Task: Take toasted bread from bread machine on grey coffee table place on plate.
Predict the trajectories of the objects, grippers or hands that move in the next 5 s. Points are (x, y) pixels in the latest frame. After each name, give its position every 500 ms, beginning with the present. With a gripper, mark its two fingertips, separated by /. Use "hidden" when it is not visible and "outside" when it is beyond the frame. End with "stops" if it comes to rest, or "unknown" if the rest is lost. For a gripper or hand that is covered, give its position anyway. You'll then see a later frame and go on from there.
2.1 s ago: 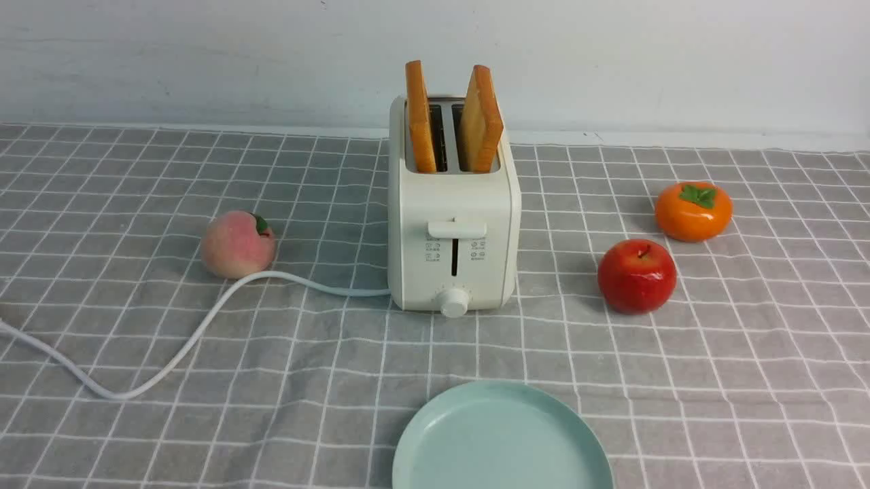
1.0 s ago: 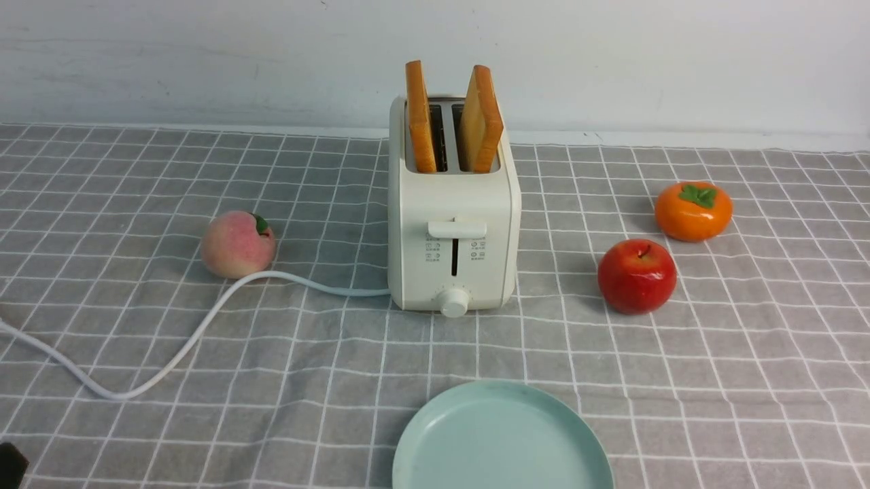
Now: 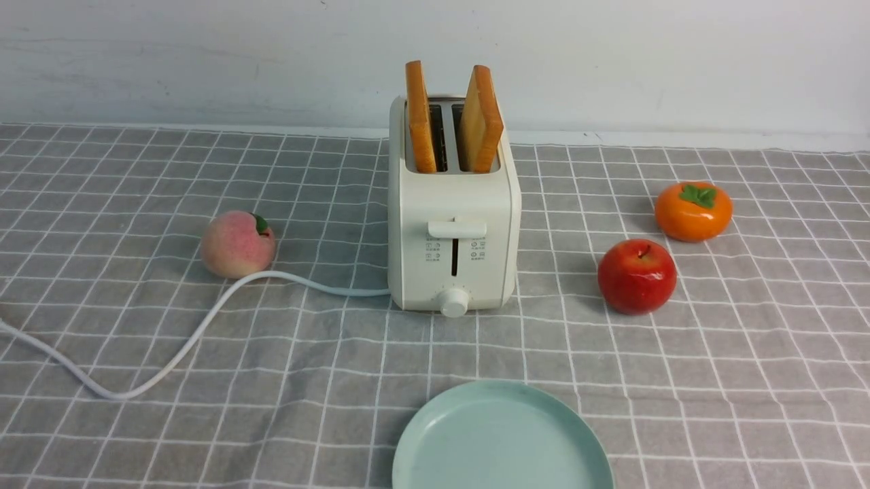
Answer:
toast slice: (480, 126) (480, 126) (480, 126) (480, 126) (484, 125) (473, 242) (457, 388) (441, 463) (453, 485) stops
robot's left gripper: outside outside/(7, 131) (136, 187)/(169, 188) (211, 232)/(244, 241) (212, 235)/(245, 244) (222, 240)/(255, 247) (246, 254)/(277, 257) (246, 262)/(279, 266) (251, 286)/(283, 291) (347, 224)/(379, 222) (365, 107)/(410, 99)
robot's right gripper: outside outside (666, 97)/(696, 99) (483, 84)/(518, 87) (472, 120)/(493, 122) outside (567, 206)/(582, 208) (456, 450)/(477, 450) (508, 342)/(556, 329) (698, 189)/(728, 145) (741, 254)/(793, 212)

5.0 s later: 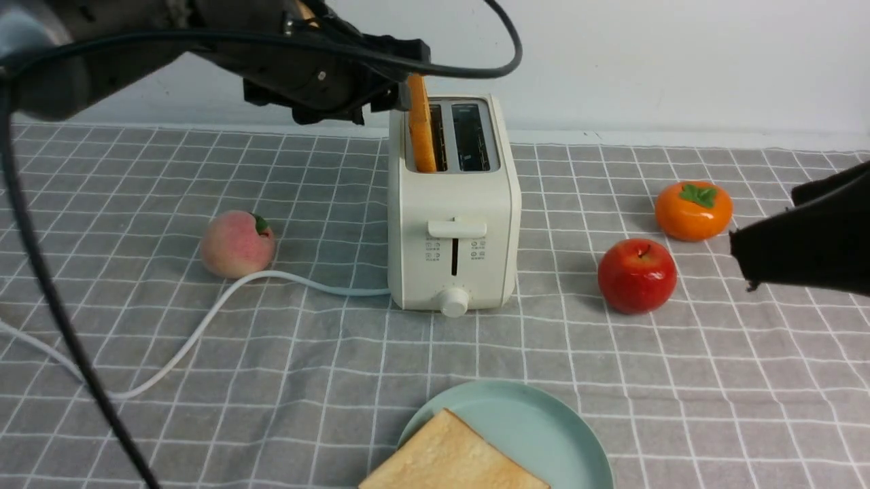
toast slice: (421, 124) (419, 124) (399, 105) (420, 231) (485, 426) (468, 428) (454, 437) stops
robot's left gripper: (365, 107)/(410, 99) (397, 141)/(434, 135) (378, 29)/(389, 26) (411, 217)/(423, 217) (439, 415)/(448, 410) (402, 407)/(453, 387) (302, 393)/(367, 399) (78, 445)/(129, 452) outside outside outside
robot's right gripper: (741, 254)/(793, 212) (745, 245)/(800, 202) (759, 255)/(816, 209) (772, 267)/(829, 218) (770, 263)/(827, 214) (764, 259)/(820, 210) (781, 257)/(824, 237) outside (868, 460)/(869, 459) stops

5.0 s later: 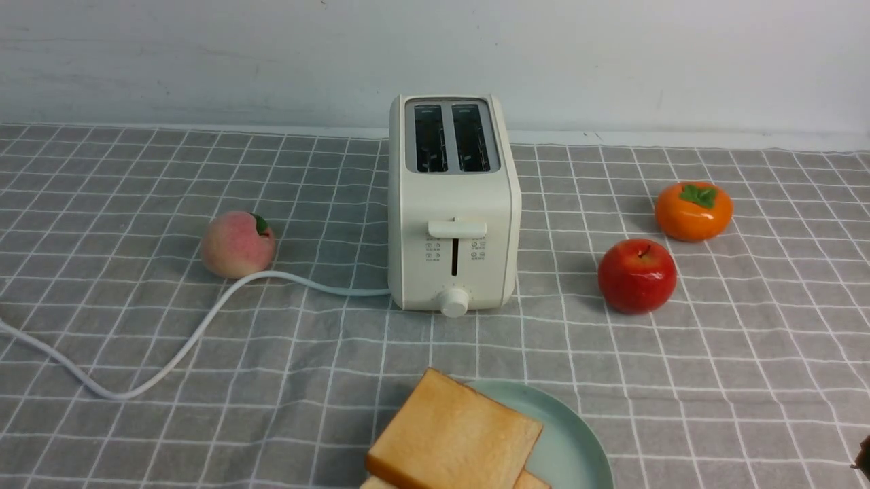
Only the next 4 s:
robot's right gripper: (868, 457)/outside (867, 457)/outside (867, 458)/outside (865, 458)/outside outside outside outside outside outside

